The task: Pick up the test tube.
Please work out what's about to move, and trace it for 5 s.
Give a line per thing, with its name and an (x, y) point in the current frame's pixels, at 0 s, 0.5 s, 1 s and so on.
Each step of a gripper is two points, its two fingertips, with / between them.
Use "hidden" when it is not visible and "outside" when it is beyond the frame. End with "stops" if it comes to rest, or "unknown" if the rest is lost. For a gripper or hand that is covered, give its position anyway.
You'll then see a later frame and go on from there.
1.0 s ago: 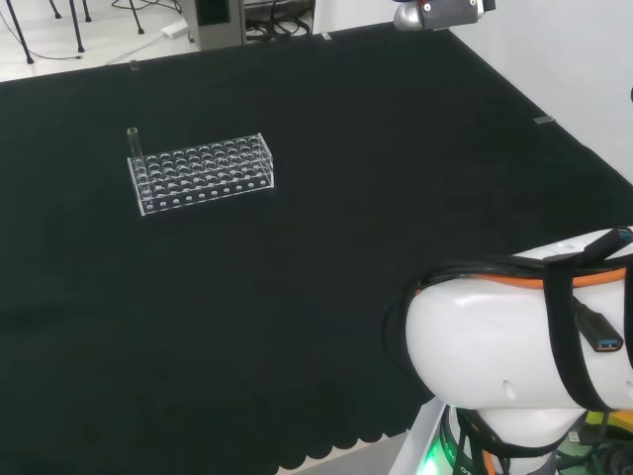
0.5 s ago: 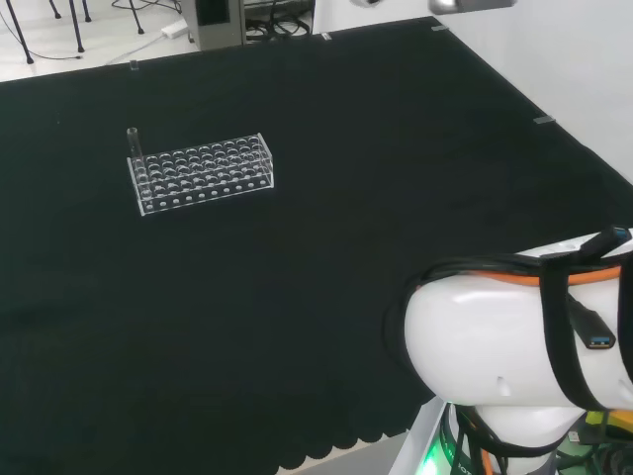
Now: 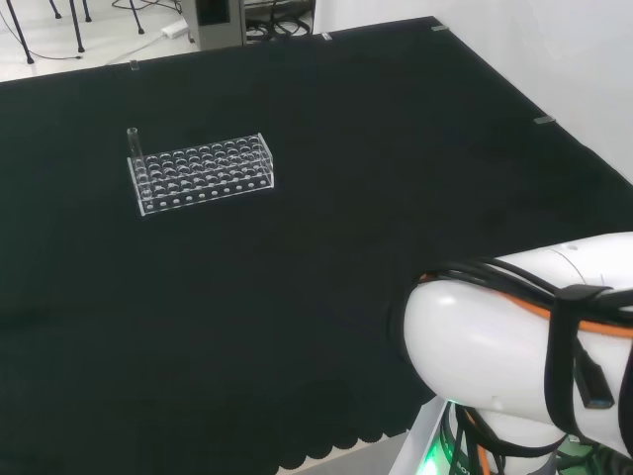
robot gripper: outside outside outside outside outside (192, 49)/(185, 5) (151, 83)/(141, 31) (131, 108)/(117, 58) (116, 131)/(98, 86) (118, 142)/(99, 102) (143, 135)/(132, 102)

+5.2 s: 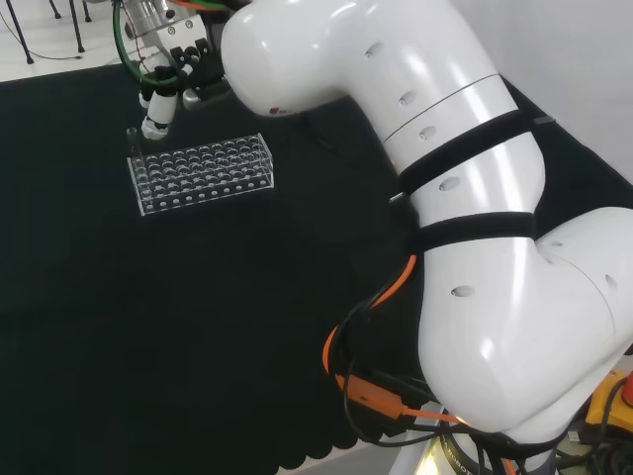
clear glass test tube: (139, 162) (139, 162) (135, 165) (136, 165) (130, 167) (129, 169) (129, 171) (129, 169) (126, 160) (122, 143) (121, 130)
clear acrylic test tube rack: (202, 173) (202, 173) (199, 175) (198, 175) (195, 176) stops
robot gripper: (153, 133)/(145, 102) (128, 145)/(121, 117) (124, 151)/(113, 124) (131, 154)/(121, 129) (118, 155)/(111, 132) (118, 156)/(112, 136) (123, 157)/(117, 140) (126, 152)/(121, 138) (125, 139)/(120, 126) (123, 122)/(117, 109) (124, 110)/(117, 96)

